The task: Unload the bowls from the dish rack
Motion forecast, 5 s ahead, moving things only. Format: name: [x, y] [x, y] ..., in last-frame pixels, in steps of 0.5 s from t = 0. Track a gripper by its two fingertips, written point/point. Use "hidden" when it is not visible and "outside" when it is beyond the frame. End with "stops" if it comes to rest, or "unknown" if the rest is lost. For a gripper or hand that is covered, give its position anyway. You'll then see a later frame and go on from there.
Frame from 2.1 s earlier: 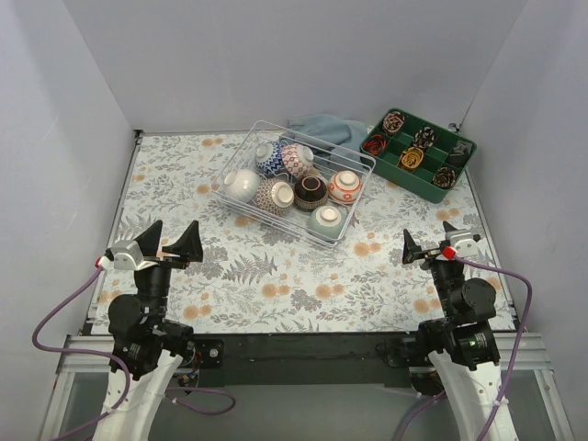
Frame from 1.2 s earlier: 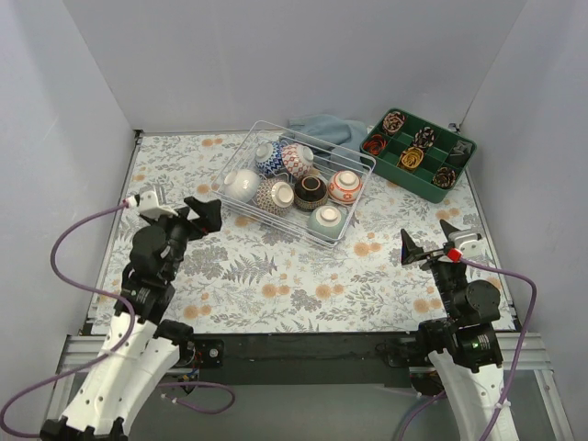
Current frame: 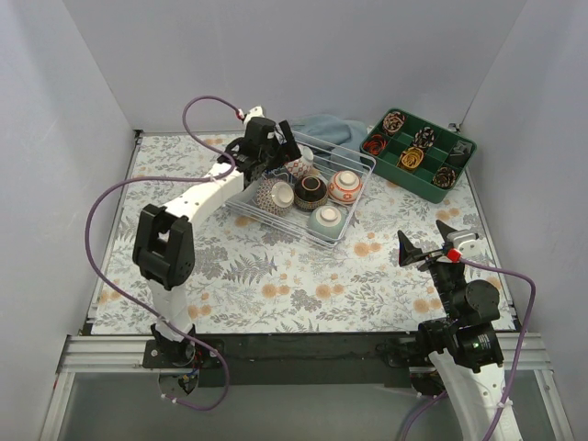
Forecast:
red patterned bowl with blue interior: [297, 160] [297, 160] [297, 160] [297, 160] [297, 160] [298, 160] [302, 160] [310, 162] [319, 165] stops
robot's left gripper: [271, 162]/[298, 151] [274, 169]/[301, 156] [280, 165]/[307, 152] [280, 165]/[306, 153] [285, 164]/[304, 155] [285, 164]/[305, 156] [289, 156]/[310, 153] [286, 144]/[308, 147] [290, 135]/[292, 136] [280, 155]/[295, 156] [228, 180]/[263, 178]
robot's right gripper: [399, 229]/[435, 220] [401, 229]/[438, 220] [401, 229]/[437, 221] [401, 229]/[437, 221] [401, 229]/[437, 221] [401, 229]/[437, 221] [401, 229]/[437, 221] [401, 230]/[437, 221] [389, 229]/[421, 220] [374, 227]/[403, 218] [351, 180]/[377, 169]

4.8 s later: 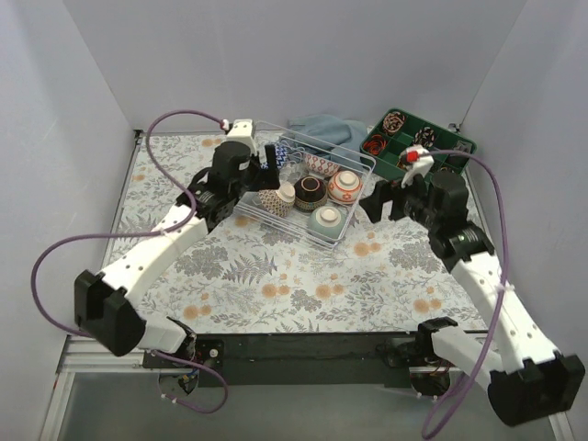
red patterned bowl with blue interior: [320, 165] [320, 165] [320, 165] [321, 165] [322, 157] [337, 154] hidden [428, 232] [422, 238] [420, 240] hidden
robot's left gripper: [246, 171]/[277, 171] [205, 200]/[241, 198] [203, 206]/[238, 203] [205, 205]/[240, 203] [207, 205]/[242, 204] [205, 205]/[241, 203] [202, 204]/[237, 201] stops
robot's right gripper: [360, 200]/[388, 190] [332, 161]/[352, 147] [313, 163]/[325, 151] [308, 169]/[309, 168] [310, 162]/[311, 160] [322, 160]/[323, 158] [369, 197]/[372, 195] [408, 226]/[411, 225] [404, 234]/[409, 233] [390, 230]/[412, 229] [348, 199]/[378, 192]

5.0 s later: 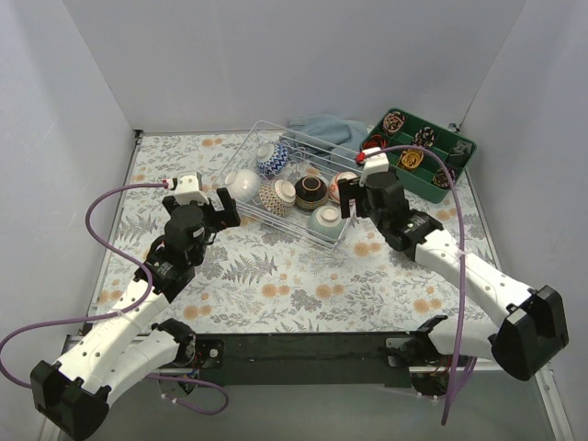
brown lattice patterned bowl: [277, 197] [277, 197] hidden hidden hidden hidden [286, 197] [294, 198] [309, 191] [304, 181] [299, 183]
robot's left gripper: [198, 204]/[233, 199] [184, 205]/[218, 195] [182, 205]/[216, 194] [183, 205]/[217, 194] [184, 205]/[218, 194] [185, 205]/[218, 194] [187, 204]/[221, 195] [194, 203]/[227, 196] [215, 204]/[245, 196] [241, 200]/[265, 188] [258, 197]/[276, 184]
robot's right gripper: [342, 198]/[373, 190] [276, 192]/[302, 177] [256, 192]/[282, 179] [258, 196]/[284, 183] [260, 195]/[285, 182] [263, 195]/[285, 183] [270, 197]/[292, 186] [277, 197]/[301, 188] [290, 188]/[314, 184] [291, 175]/[313, 172] [292, 180]/[312, 179]

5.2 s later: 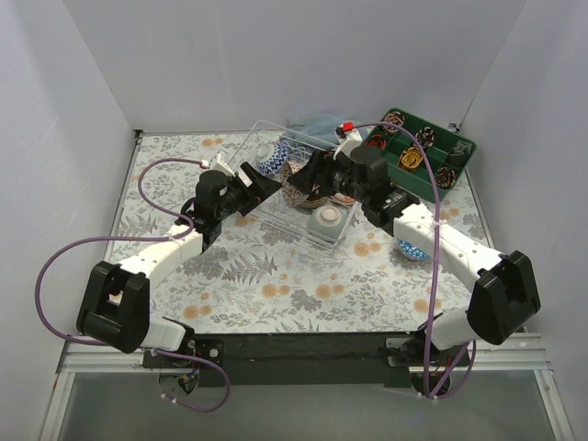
brown lattice patterned bowl: [296, 184] [292, 188] [290, 193] [290, 200] [281, 196] [283, 212] [282, 223] [284, 227] [323, 217] [387, 214] [415, 224]
robot's left gripper: [265, 197]/[280, 184] [274, 194]/[285, 183] [283, 202]/[288, 195] [284, 204]/[285, 203] [267, 200]/[269, 199] [262, 209]/[265, 209] [262, 220]/[265, 221] [257, 221]/[261, 221] [228, 203]/[261, 204] [217, 204]/[251, 204] [213, 204]/[247, 202]
robot's right gripper: [290, 177]/[309, 176] [289, 182]/[307, 181] [289, 184]/[306, 184] [296, 193]/[310, 194] [304, 202]/[323, 199] [305, 210]/[328, 204] [293, 219]/[310, 213] [295, 217]/[295, 217] [321, 220]/[321, 220] [418, 208]/[418, 208] [440, 234]/[440, 234]

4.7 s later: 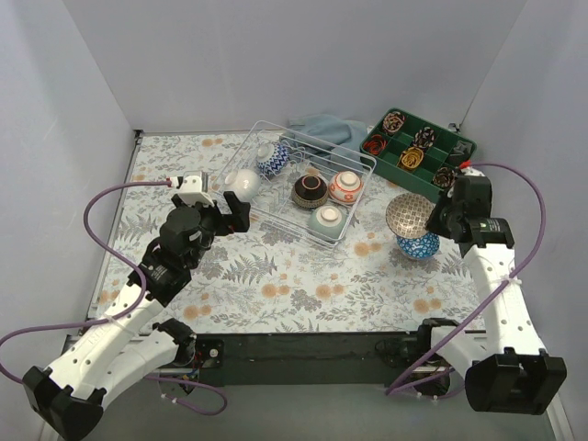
brown lattice patterned bowl: [410, 216] [417, 228] [417, 234] stops
robot's left gripper: [214, 204]/[249, 203] [213, 205]/[247, 204] [213, 205]/[247, 204] [213, 205]/[247, 204] [214, 207]/[248, 206] [222, 209]/[255, 209] [229, 183]/[264, 187] [231, 182]/[260, 194] [231, 180]/[258, 193] [229, 175]/[257, 188] [234, 177]/[256, 188]
robot's right gripper: [430, 223]/[430, 223] [438, 238]/[438, 238] [432, 242]/[435, 244] [426, 234]/[443, 247] [431, 243]/[442, 252] [428, 233]/[445, 246] [405, 226]/[434, 232] [395, 231]/[426, 231] [392, 232]/[423, 231] [391, 233]/[421, 231] [389, 235]/[419, 233]

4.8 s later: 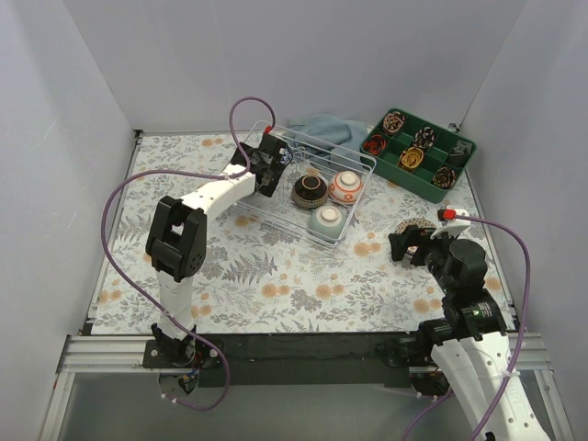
plain white bowl: hidden hidden hidden [241, 175] [261, 189] [295, 213] [298, 222] [319, 225] [366, 221] [382, 205] [394, 193]
robot's left gripper: [231, 175]/[258, 188] [234, 177]/[256, 188] [229, 170]/[253, 178] [225, 165]/[253, 165] [249, 185]/[273, 182] [274, 210]/[292, 207] [280, 219]/[294, 217] [266, 212]/[287, 215] [221, 204]/[252, 204] [211, 213]/[244, 212] [208, 212]/[241, 211]
robot's right gripper: [390, 234]/[420, 232] [389, 235]/[418, 233] [377, 237]/[404, 232] [356, 234]/[377, 228] [327, 228]/[343, 222] [308, 219]/[322, 215] [303, 220]/[304, 220] [322, 225]/[322, 224] [378, 221]/[378, 221] [410, 202]/[410, 203] [410, 201]/[410, 201]

